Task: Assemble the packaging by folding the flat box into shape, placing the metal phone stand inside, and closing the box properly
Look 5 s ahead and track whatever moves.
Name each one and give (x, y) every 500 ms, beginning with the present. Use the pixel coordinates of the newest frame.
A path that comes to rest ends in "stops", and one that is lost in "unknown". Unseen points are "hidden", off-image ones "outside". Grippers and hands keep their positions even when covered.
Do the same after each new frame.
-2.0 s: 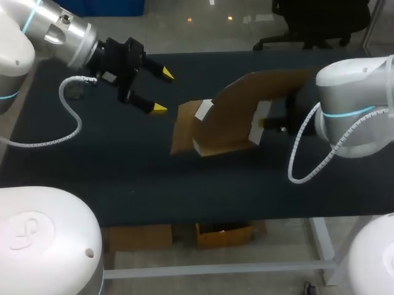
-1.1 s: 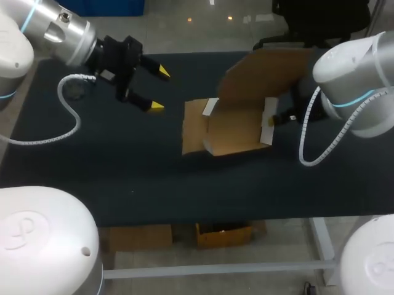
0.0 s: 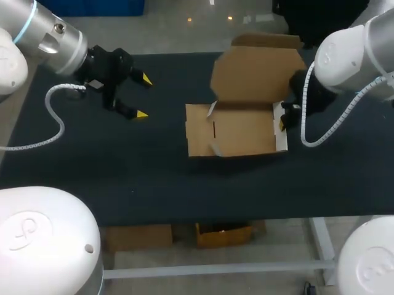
cardboard box: (244, 98) (238, 102) (235, 103) (223, 108) (222, 110) (222, 114) (223, 118) (223, 122) stops
robot's right gripper: (286, 126) (283, 129) (282, 130) (273, 132) (272, 133) (271, 138) (274, 141) (272, 142) stops

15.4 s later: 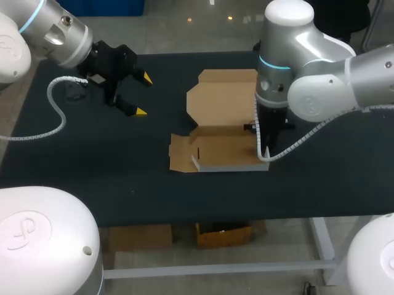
robot's left gripper: (144, 96) (141, 97) (144, 109) (149, 124) (150, 122) (153, 130) (157, 141) (160, 143) (163, 143) (168, 148) (174, 151)

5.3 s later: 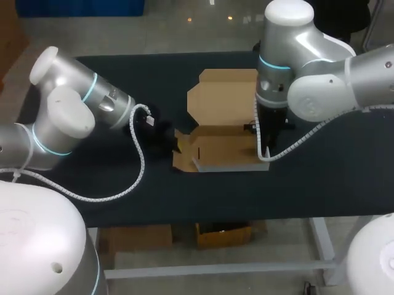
robot's left gripper: (177, 148) (183, 143) (192, 140) (197, 140) (186, 139) (164, 138) (156, 144) (157, 148) (162, 150) (170, 148) (177, 145)

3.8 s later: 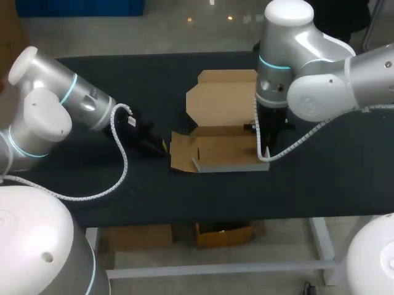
robot's left gripper: (160, 150) (166, 149) (174, 146) (182, 145) (189, 142) (194, 142) (196, 143) (198, 144) stops

